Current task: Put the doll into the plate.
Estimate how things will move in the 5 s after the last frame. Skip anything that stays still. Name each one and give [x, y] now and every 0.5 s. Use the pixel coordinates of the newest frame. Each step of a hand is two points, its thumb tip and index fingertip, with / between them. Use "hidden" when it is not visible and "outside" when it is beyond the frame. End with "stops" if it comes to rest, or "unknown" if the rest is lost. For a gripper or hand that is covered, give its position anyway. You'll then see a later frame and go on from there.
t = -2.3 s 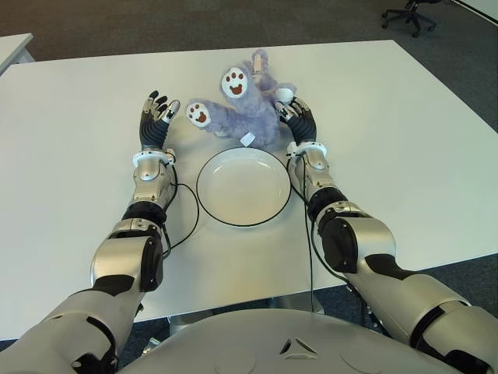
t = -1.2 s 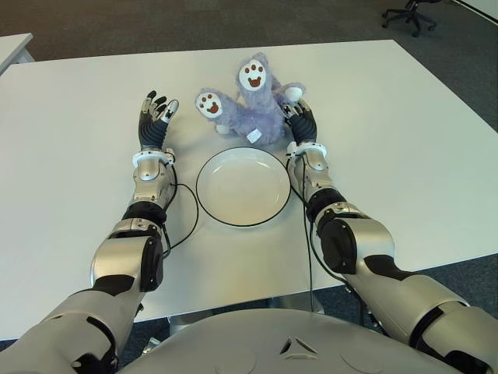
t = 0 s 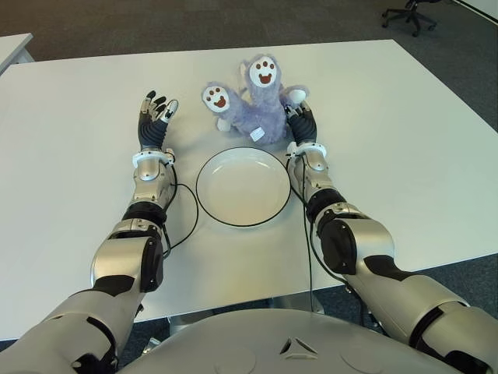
purple plush rabbit: [255, 104] [252, 106] [245, 108] [247, 108] [247, 108] [246, 108] [245, 108] [241, 108] [237, 108] stops
right robot hand: [286, 106]/[297, 100] [286, 108]/[296, 100] [284, 112]/[294, 100] [285, 113]/[295, 101] [286, 113]/[295, 101] [288, 112]/[296, 98] [289, 109]/[298, 94] [283, 106]/[298, 88] [279, 104]/[295, 88] [275, 101]/[292, 89] [274, 101]/[289, 88]

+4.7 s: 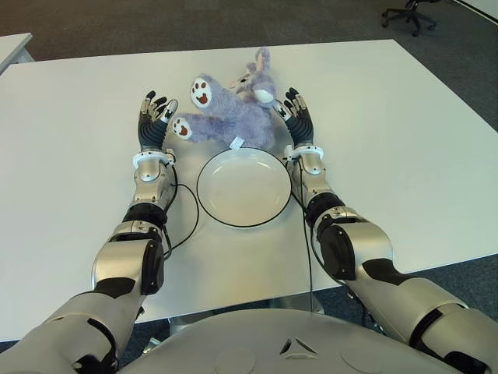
right robot hand: [275, 101]/[291, 89] [273, 100]/[288, 87] [275, 98]/[286, 82] [281, 95]/[286, 78] [287, 91]/[287, 75] [288, 91]/[291, 72] [287, 92]/[295, 69] [288, 91]/[294, 69] [282, 93]/[286, 71] [273, 95]/[275, 75] [271, 97]/[273, 75]

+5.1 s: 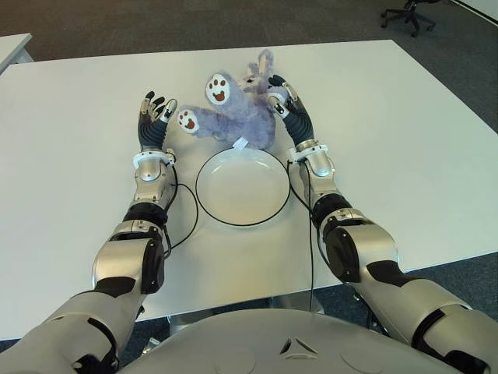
purple plush rabbit: [239, 108] [237, 108] [239, 108] [241, 108] [244, 109] [246, 109] [248, 109] [250, 109] [253, 109] [255, 108] [257, 105]
right robot hand: [271, 97]/[272, 76] [268, 99]/[268, 78] [270, 100]/[270, 82] [272, 105]/[265, 92] [275, 109]/[267, 100] [277, 110]/[269, 103] [278, 110]/[271, 103] [280, 110]/[275, 103] [282, 109]/[279, 102] [286, 107]/[284, 100] [289, 98]/[285, 91]

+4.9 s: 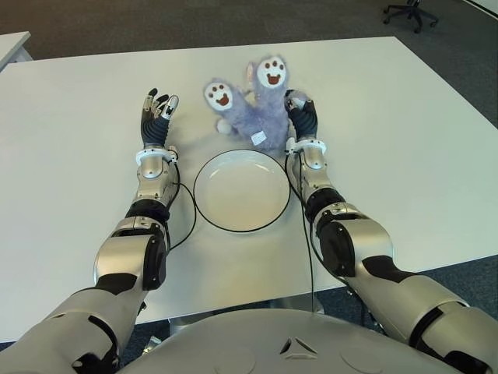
purple plush rabbit: [256, 106] [259, 99] [262, 93] [263, 88] [265, 81] [270, 60] [275, 58] [280, 59] [279, 64] [273, 75] [265, 88]
right robot hand: [288, 101]/[286, 93] [295, 86]/[284, 80] [301, 77]/[288, 72] [303, 71]/[290, 66] [306, 64]/[291, 58] [315, 41]/[299, 31] [323, 37]/[306, 24] [329, 36]/[311, 22] [328, 41]/[310, 26] [321, 51]/[303, 38] [311, 64]/[292, 52]

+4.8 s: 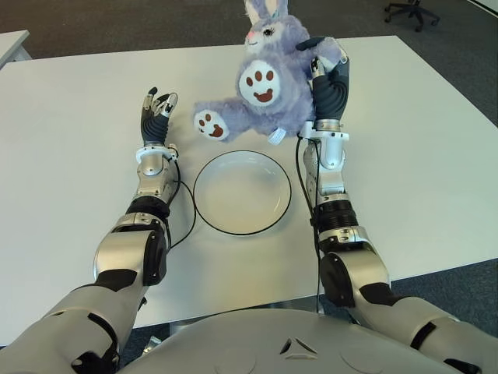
purple plush rabbit: [268, 83] [259, 95] [254, 106] [249, 118] [244, 127] [240, 130] [236, 132] [234, 134] [232, 137] stops
right robot hand: [316, 58]/[296, 47] [303, 72]/[285, 61] [295, 83]/[277, 72] [287, 94]/[269, 84] [280, 102]/[262, 94] [277, 105]/[258, 95] [273, 107]/[254, 96] [270, 109]/[250, 99] [268, 110]/[247, 102] stops

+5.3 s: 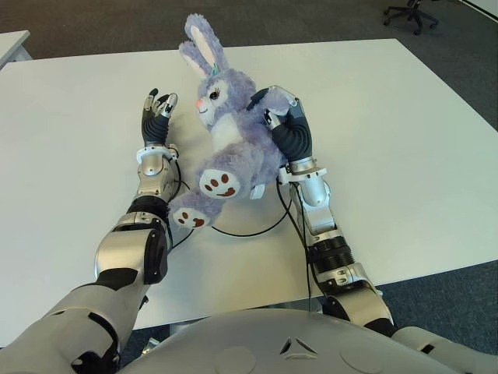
purple plush rabbit: [230, 137] [230, 140] [230, 142] [230, 144] [229, 144] [228, 144] [228, 145] [225, 149] [223, 152] [218, 155] [216, 156]
right robot hand: [266, 111]/[248, 108] [264, 114]/[246, 109] [262, 117]/[244, 111] [260, 118]/[243, 116] [259, 117]/[242, 116] [258, 117]/[242, 116] [258, 118]/[240, 114] [254, 122]/[236, 115] [248, 125]/[233, 107] [235, 129]/[232, 90] [233, 136]/[232, 87]

